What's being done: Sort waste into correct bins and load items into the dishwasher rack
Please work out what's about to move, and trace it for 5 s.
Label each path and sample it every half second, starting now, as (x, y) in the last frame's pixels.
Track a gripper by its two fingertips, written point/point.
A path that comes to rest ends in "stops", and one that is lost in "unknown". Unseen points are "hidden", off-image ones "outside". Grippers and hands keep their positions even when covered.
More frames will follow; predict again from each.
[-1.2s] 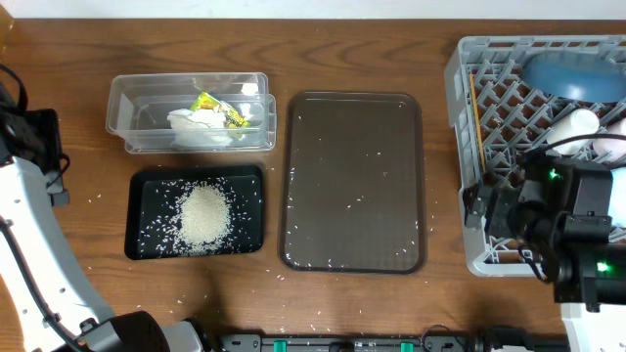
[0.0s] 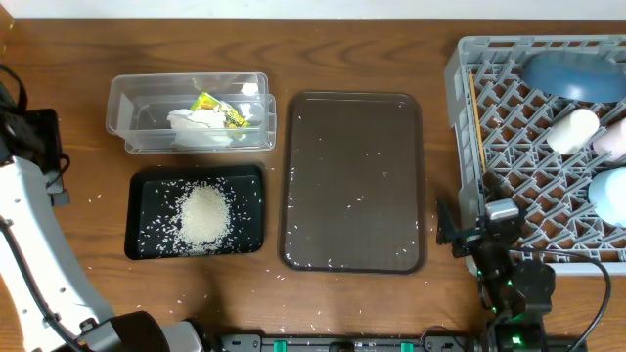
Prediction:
robot's left gripper: (49, 192)/(42, 137) (49, 192)/(42, 137) (49, 192)/(42, 138) (49, 192)/(42, 137) (49, 192)/(42, 138) (69, 258)/(79, 205) (107, 214)/(141, 174) (143, 247)/(182, 216) (149, 205)/(196, 189) (156, 205)/(204, 194) (166, 202)/(216, 198)

